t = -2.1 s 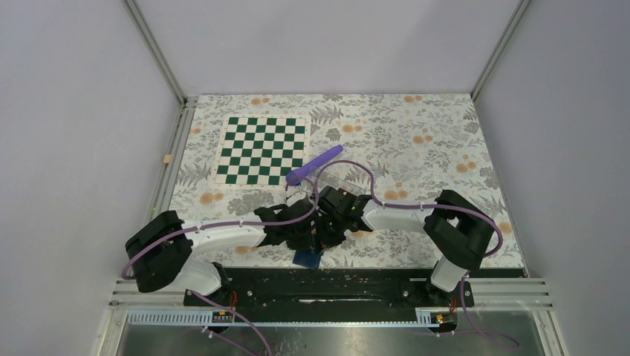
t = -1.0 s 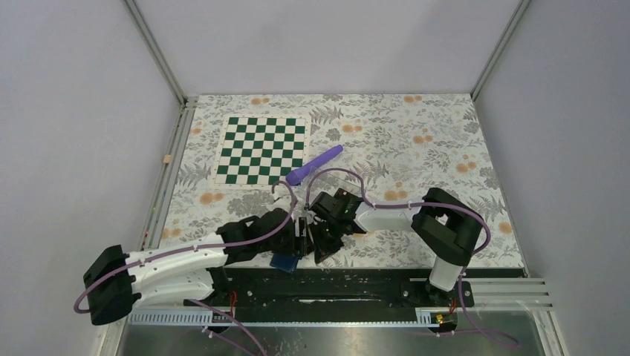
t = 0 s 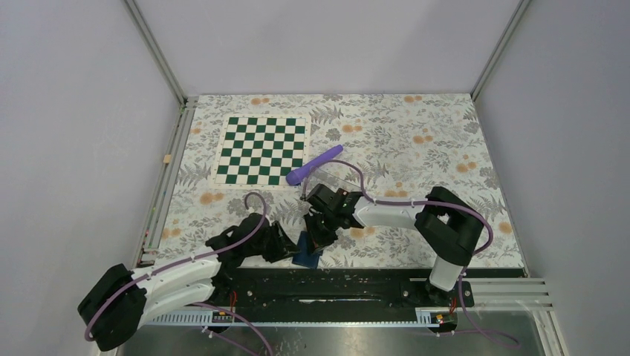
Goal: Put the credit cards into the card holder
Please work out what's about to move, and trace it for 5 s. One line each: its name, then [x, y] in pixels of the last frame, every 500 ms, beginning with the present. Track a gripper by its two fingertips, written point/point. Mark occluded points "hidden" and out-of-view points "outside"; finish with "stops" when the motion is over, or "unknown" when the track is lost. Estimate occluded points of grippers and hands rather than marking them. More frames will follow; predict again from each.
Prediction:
robot's left gripper: [293, 253]/[299, 250] [295, 244]/[305, 240] [304, 248]/[311, 246] [309, 247]/[312, 247] [311, 246]/[314, 246] [312, 246]/[312, 246] stops
robot's right gripper: [309, 252]/[309, 252] [315, 238]/[315, 238] [319, 239]/[319, 239] stops

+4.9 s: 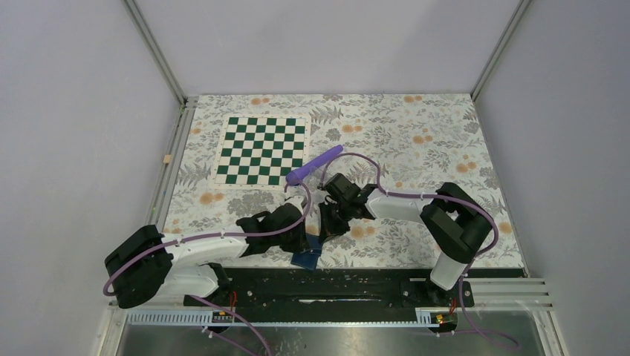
robot's left gripper: [308, 247]/[309, 247] [309, 247]/[309, 247] [312, 248]/[312, 248] [313, 249]/[313, 249] [316, 249]/[316, 249] [316, 248]/[317, 248] [317, 248]/[317, 248] [317, 248]/[318, 247] [302, 240]/[315, 238] [283, 221]/[296, 210] [219, 188]/[241, 175]
robot's right gripper: [320, 241]/[320, 241] [315, 252]/[315, 252] [315, 256]/[315, 256] [318, 265]/[318, 265] [318, 258]/[318, 258] [319, 242]/[319, 242] [320, 250]/[320, 250] [321, 251]/[321, 251] [323, 242]/[323, 242] [342, 211]/[362, 212] [408, 179]/[435, 187]

